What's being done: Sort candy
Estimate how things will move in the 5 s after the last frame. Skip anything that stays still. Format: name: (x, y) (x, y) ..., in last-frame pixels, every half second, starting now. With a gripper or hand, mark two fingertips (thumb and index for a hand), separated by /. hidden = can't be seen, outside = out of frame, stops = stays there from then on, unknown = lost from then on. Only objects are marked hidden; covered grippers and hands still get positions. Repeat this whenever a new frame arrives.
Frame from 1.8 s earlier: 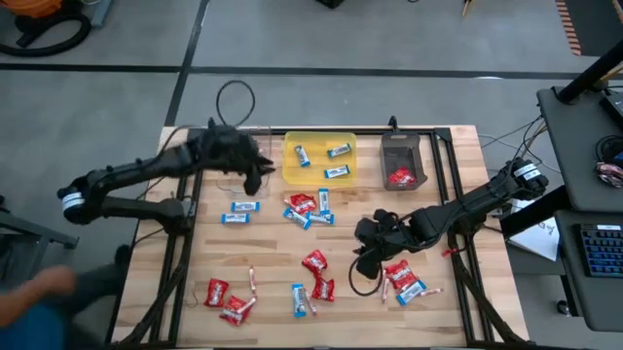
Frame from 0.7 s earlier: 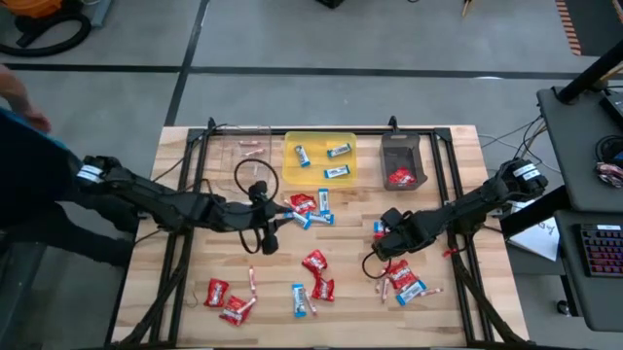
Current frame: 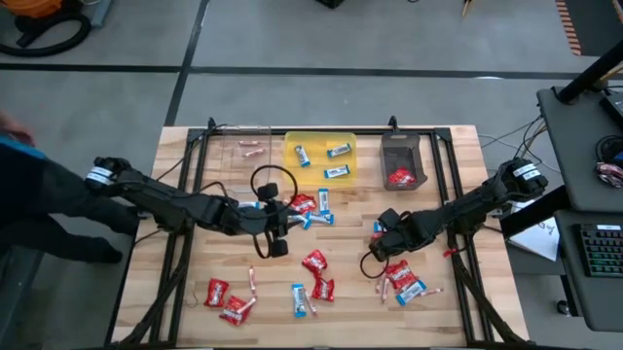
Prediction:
red candy packet: (382, 237) (370, 238) (357, 185) (386, 156) (401, 160) stops
human hand: (26, 131)/(34, 145) (29, 128)/(37, 142) (26, 124)/(34, 137) (22, 126)/(28, 139) (37, 124)/(44, 137) (55, 134)/(63, 145) outside outside outside outside outside
robot's left gripper: (302, 214)/(303, 219) (300, 219)/(302, 225) (300, 225)/(300, 231) (299, 226)/(300, 232) (298, 226)/(299, 232) (298, 226)/(298, 232) (294, 226)/(295, 232) (274, 224)/(276, 229) (245, 224)/(247, 228) (240, 220)/(243, 224) (238, 217)/(241, 220)
robot's right gripper: (388, 237)/(388, 237) (374, 235)/(374, 235) (352, 188)/(352, 188) (397, 141)/(397, 141) (404, 150)/(404, 150) (395, 145)/(395, 145) (374, 171)/(374, 171) (368, 202)/(368, 202) stops

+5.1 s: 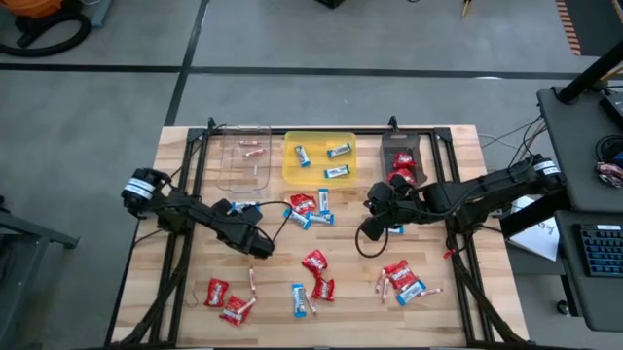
blue candy bar: hidden (235, 219) (238, 218) (238, 218) (238, 218) (242, 219) (243, 218) (243, 219) (257, 223) (276, 204) (295, 177)
robot's left gripper: (236, 217)/(239, 220) (246, 226)/(249, 230) (247, 231)/(248, 236) (234, 228)/(235, 233) (235, 218)/(238, 226) (241, 221)/(244, 231) (241, 218)/(245, 227) (242, 222)/(243, 224) (255, 229)/(255, 230) (275, 203)/(275, 205) (293, 176)/(293, 178)

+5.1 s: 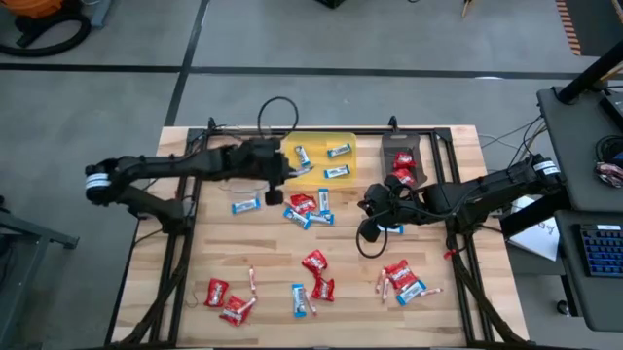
blue candy bar: (299, 172) (304, 164) (309, 156) (313, 151) (313, 156) stops
robot's left gripper: (296, 173)/(296, 174) (309, 167)/(309, 168) (313, 153)/(313, 154) (310, 151)/(311, 154) (310, 151)/(311, 157) (313, 178)/(313, 182) (302, 219)/(302, 225) stops
robot's right gripper: (359, 205)/(359, 204) (359, 205)/(360, 205) (361, 206)/(361, 206) (361, 206)/(361, 206) (361, 209)/(361, 209) (360, 233)/(361, 233) (379, 253)/(379, 253) (411, 264)/(411, 264) (407, 271)/(411, 267) (403, 271)/(413, 263) (402, 268)/(408, 262)

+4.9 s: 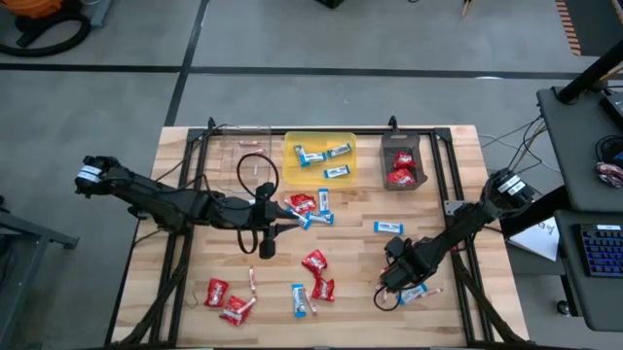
red candy packet: (397, 271) (394, 266) (391, 260) (390, 259) (389, 258) (385, 256) (381, 253) (377, 252) stops
robot's left gripper: (299, 219)/(299, 224) (299, 219)/(299, 224) (299, 219)/(299, 224) (299, 217)/(299, 223) (299, 218)/(299, 223) (299, 218)/(299, 223) (299, 218)/(299, 223) (299, 218)/(299, 223) (327, 243)/(327, 249) (356, 248)/(356, 250) (368, 254)/(368, 254)
robot's right gripper: (402, 269)/(410, 262) (400, 261)/(401, 261) (398, 254)/(398, 254) (402, 256)/(402, 255) (393, 261)/(401, 254) (391, 253)/(395, 250) (387, 248)/(387, 248) (379, 242)/(379, 242) (383, 244)/(383, 244) (387, 260)/(387, 260) (389, 266)/(392, 264)

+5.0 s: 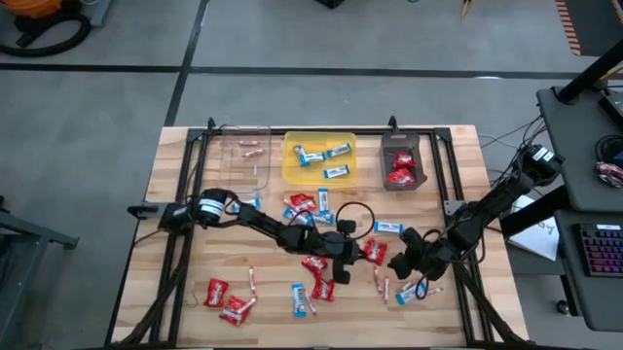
red candy packet: (375, 252) (374, 252) (374, 252) (374, 251) (374, 251) (370, 250) (378, 202) (389, 154) (397, 156) stops
robot's left gripper: (368, 254)/(368, 254) (365, 247)/(365, 247) (365, 247)/(365, 247) (364, 248)/(364, 248) (364, 247)/(364, 247) (359, 245)/(359, 245) (331, 229)/(331, 229) (299, 213)/(299, 213) (294, 213)/(294, 213) (294, 213)/(294, 213) (287, 223)/(287, 223)
robot's right gripper: (389, 266)/(392, 264) (386, 256)/(395, 251) (383, 251)/(392, 247) (377, 252)/(386, 247) (376, 251)/(380, 248) (376, 250)/(376, 250) (367, 209)/(367, 209) (398, 150)/(398, 150) (395, 153)/(395, 153) (398, 149)/(402, 147) (404, 148)/(410, 145)

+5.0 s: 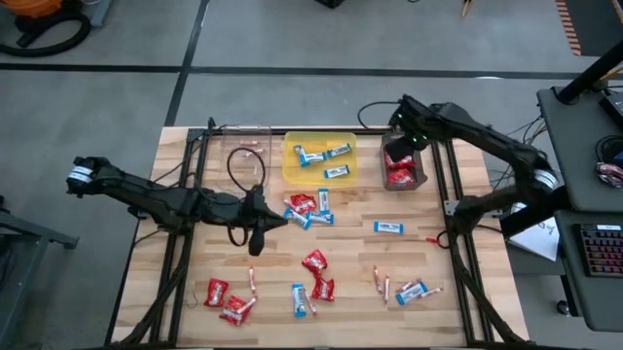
robot's left gripper: (287, 223)/(287, 223) (261, 268)/(261, 268) (245, 279)/(245, 279) (247, 276)/(254, 282) (251, 277)/(254, 280) (257, 264)/(258, 265) (259, 204)/(259, 204) (241, 154)/(241, 155) (246, 148)/(246, 148) (247, 155)/(247, 158) (246, 147)/(246, 154)
robot's right gripper: (404, 148)/(410, 145) (395, 174)/(400, 170) (381, 191)/(385, 186) (380, 192)/(384, 187) (379, 192)/(384, 187) (379, 196)/(383, 190) (374, 196)/(378, 191) stops

